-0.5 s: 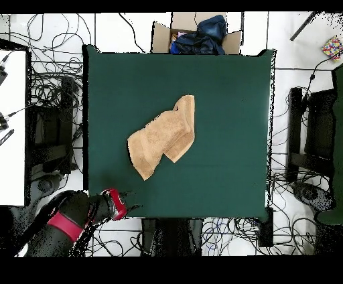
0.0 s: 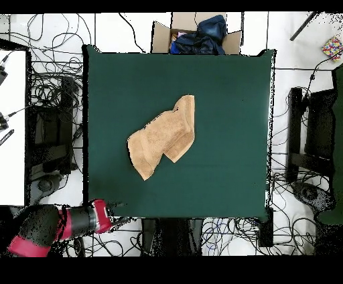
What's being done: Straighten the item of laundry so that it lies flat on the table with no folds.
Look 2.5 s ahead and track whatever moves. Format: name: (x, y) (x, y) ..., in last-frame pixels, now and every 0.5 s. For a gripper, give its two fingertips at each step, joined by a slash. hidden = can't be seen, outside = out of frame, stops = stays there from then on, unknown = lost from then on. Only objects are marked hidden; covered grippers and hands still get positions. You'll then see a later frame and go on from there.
gripper: (125, 202)/(128, 212) (111, 226)/(114, 238) (101, 234)/(104, 245) (108, 232)/(111, 244) (113, 231)/(116, 242) (114, 226)/(116, 237)

